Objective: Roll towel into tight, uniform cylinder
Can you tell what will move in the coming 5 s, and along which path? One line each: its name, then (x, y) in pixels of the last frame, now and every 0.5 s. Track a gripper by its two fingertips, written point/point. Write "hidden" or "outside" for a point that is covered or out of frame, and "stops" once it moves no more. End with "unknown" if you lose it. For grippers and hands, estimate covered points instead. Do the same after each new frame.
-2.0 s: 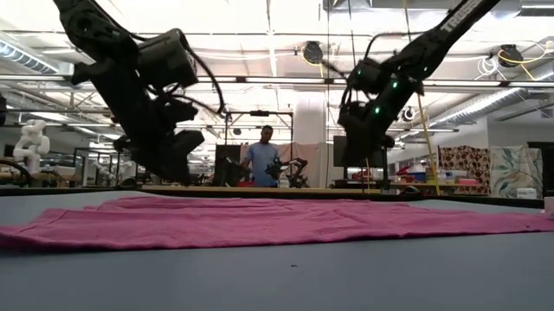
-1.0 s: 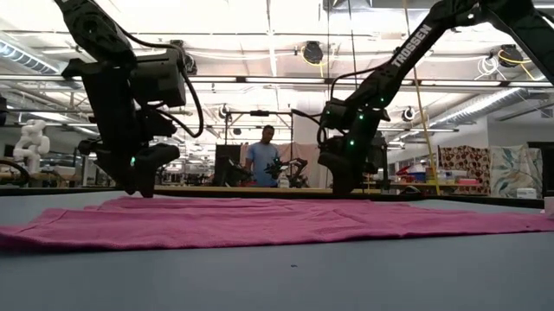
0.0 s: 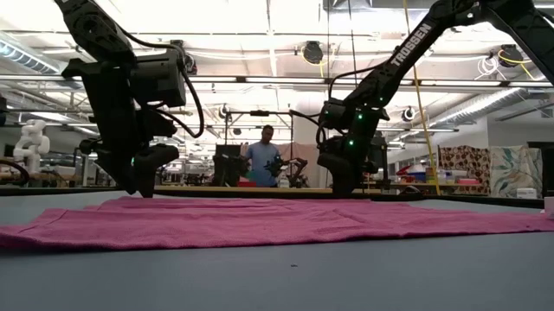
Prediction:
robot's left gripper: (133, 192)/(149, 198) (135, 190)/(149, 197) (136, 189)/(150, 196) (135, 189)/(150, 196) (134, 171)/(151, 175) (127, 176)/(145, 181) (134, 194)/(147, 199) (140, 200)/(147, 203) (150, 192)/(156, 195) (139, 191)/(154, 197) (147, 197)/(154, 200)
robot's right gripper: (334, 203)/(340, 202) (338, 202)/(344, 202) (338, 204)/(346, 204) (339, 207)/(341, 206) (344, 201)/(344, 201) (345, 202)/(345, 202) (346, 202)/(346, 202) (349, 203)/(349, 203) (359, 206)/(359, 206) stops

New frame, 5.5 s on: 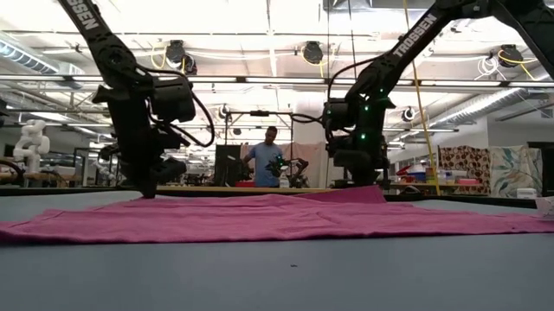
pink towel: (274, 217) (281, 212) (289, 197) (289, 187) (287, 187) (287, 182) (288, 184) (289, 186) (286, 189) (279, 194) (277, 207)
robot's left gripper: (150, 197)/(150, 198) (176, 175)/(176, 175) (193, 123)/(193, 123) (191, 109)/(191, 109) (182, 88)/(182, 88) (163, 77)/(163, 77) (153, 64)/(153, 64) (146, 77)/(146, 77) (128, 84)/(128, 84) (117, 105)/(117, 105) (97, 119)/(97, 119)
robot's right gripper: (359, 203)/(359, 203) (375, 170)/(375, 170) (390, 139)/(390, 139) (421, 138)/(421, 138) (450, 138)/(450, 138) (473, 130)/(473, 130) (490, 143)/(490, 143) (503, 139)/(503, 139) (528, 142)/(528, 142) outside outside

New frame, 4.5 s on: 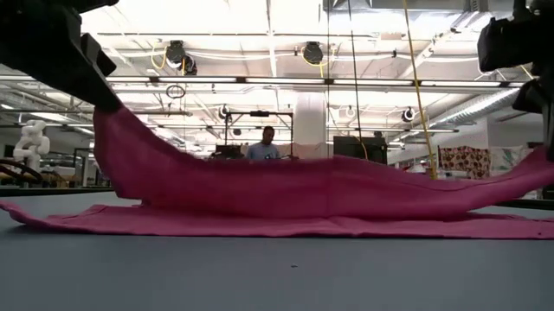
pink towel: (279, 194) (277, 207) (277, 209) (276, 200) (294, 179) (323, 158) (321, 160) (311, 167) (295, 178) (282, 181) (273, 182)
robot's left gripper: (117, 105)/(117, 105) (97, 119)/(97, 119) (95, 150)/(95, 150) (112, 105)/(112, 105) (138, 67)/(138, 67) (151, 29)/(151, 29) (145, 26)/(145, 26) (136, 51)/(136, 51) (135, 74)/(135, 74) (129, 77)/(129, 77) (129, 77)/(129, 77)
robot's right gripper: outside outside outside outside outside (531, 113)/(530, 114) outside outside outside outside outside

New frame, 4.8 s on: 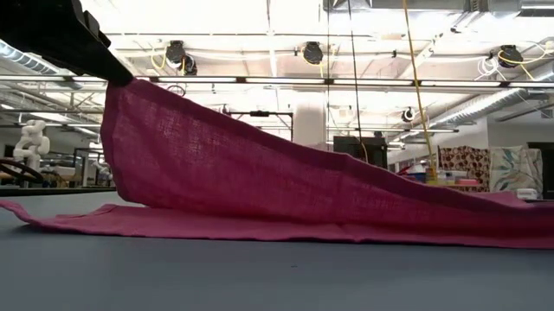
pink towel: (273, 182) (273, 182) (303, 218) stops
robot's left gripper: (129, 77)/(129, 77) (129, 77)/(128, 76) (119, 81)/(111, 75) (75, 106)/(52, 92) (32, 156)/outside (36, 176)/(0, 174) (84, 100)/(67, 94) (70, 143)/(20, 132) outside (86, 107)/(45, 93) (67, 125)/(16, 113)

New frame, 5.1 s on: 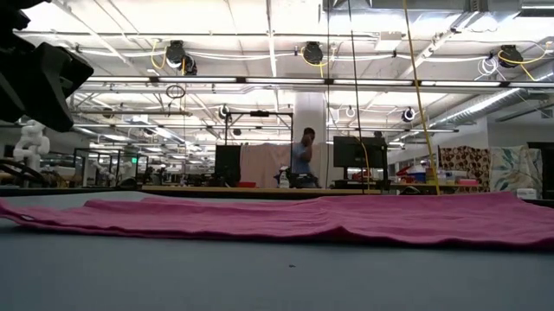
pink towel: (303, 219) (304, 219) (306, 219) (306, 219) (306, 219) (306, 219) (286, 193) (337, 161) (329, 149) (329, 155) (323, 164)
robot's left gripper: (65, 125)/(14, 113) (64, 126)/(13, 115) (52, 147)/(0, 144) (21, 208)/outside (7, 196)/outside outside (80, 89)/(79, 89) (175, 55)/(175, 55) (187, 20)/(187, 20) (164, 30)/(164, 30) (149, 41)/(148, 41)
robot's right gripper: outside outside outside outside outside outside outside outside (523, 58)/(523, 58) outside outside

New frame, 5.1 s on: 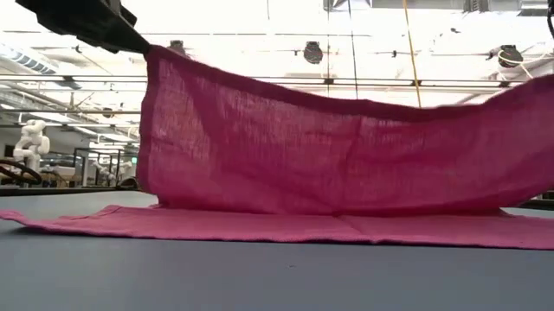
pink towel: (322, 166) (304, 179) (283, 191) (277, 187) (273, 201) (270, 213) (275, 215) (284, 217) (293, 220) (299, 222) (299, 222)
robot's left gripper: (148, 47)/(148, 47) (133, 57)/(133, 56) (125, 98)/(125, 97) (109, 85)/(109, 85) (75, 109)/(74, 109) (71, 130)/(70, 129) (71, 128)/(70, 128) (59, 121)/(45, 117) (88, 120)/(66, 114) (203, 85)/(199, 81) (232, 175)/(230, 177)
robot's right gripper: outside outside outside outside outside outside outside outside outside (472, 95)/(459, 100) (376, 131)/(375, 131)

